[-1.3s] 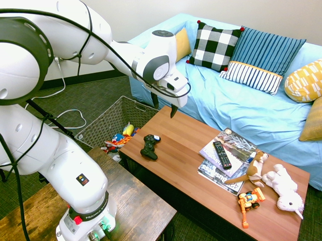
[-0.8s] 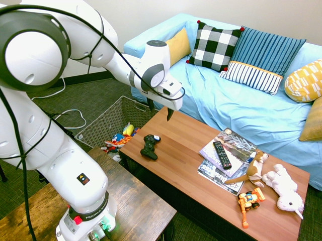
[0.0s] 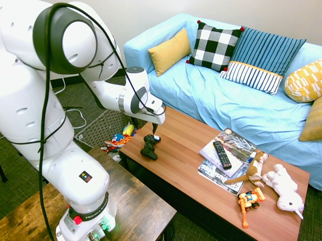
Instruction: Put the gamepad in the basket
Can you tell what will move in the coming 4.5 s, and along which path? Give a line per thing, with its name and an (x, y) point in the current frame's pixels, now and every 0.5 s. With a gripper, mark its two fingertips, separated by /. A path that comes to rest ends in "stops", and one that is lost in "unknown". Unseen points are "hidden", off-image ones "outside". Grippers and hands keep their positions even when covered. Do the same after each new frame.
black gamepad: (150, 147) (150, 147) (150, 147) (150, 147) (150, 146) (147, 144) (135, 129) (121, 114) (117, 120) (119, 129)
gripper: (153, 133)/(139, 129) (153, 144)/(139, 139) (156, 145)/(143, 141) (157, 149)/(144, 144) (157, 150)/(145, 145) (153, 147)/(145, 143) (141, 127)/(132, 124) (123, 109)/(115, 107) (120, 125)/(114, 123) (123, 129)/(117, 127)

